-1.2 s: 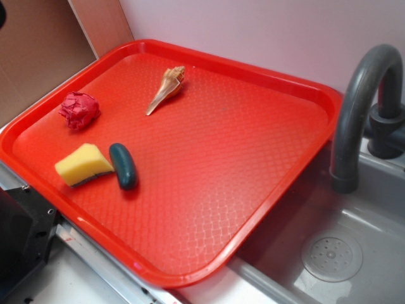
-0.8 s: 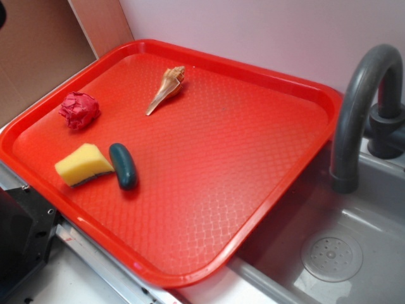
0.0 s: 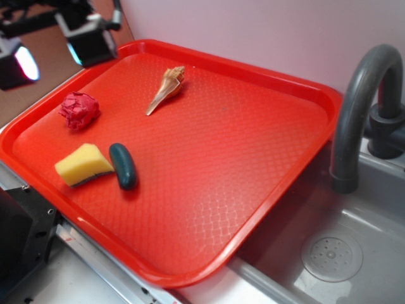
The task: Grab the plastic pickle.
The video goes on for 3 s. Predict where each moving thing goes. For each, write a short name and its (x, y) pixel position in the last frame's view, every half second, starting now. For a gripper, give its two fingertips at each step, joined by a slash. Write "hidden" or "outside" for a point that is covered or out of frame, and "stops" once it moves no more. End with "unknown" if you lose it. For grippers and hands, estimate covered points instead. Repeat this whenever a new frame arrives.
dark green plastic pickle: (123, 166) (124, 166) (126, 166) (127, 166) (113, 132) (94, 91) (76, 49)
robot's right gripper: (41, 85)/(101, 67) (77, 129)/(132, 115) (92, 160)/(143, 150) (121, 171)/(169, 161) (131, 177)/(164, 170) (113, 150)/(145, 145) (87, 62)/(110, 61)

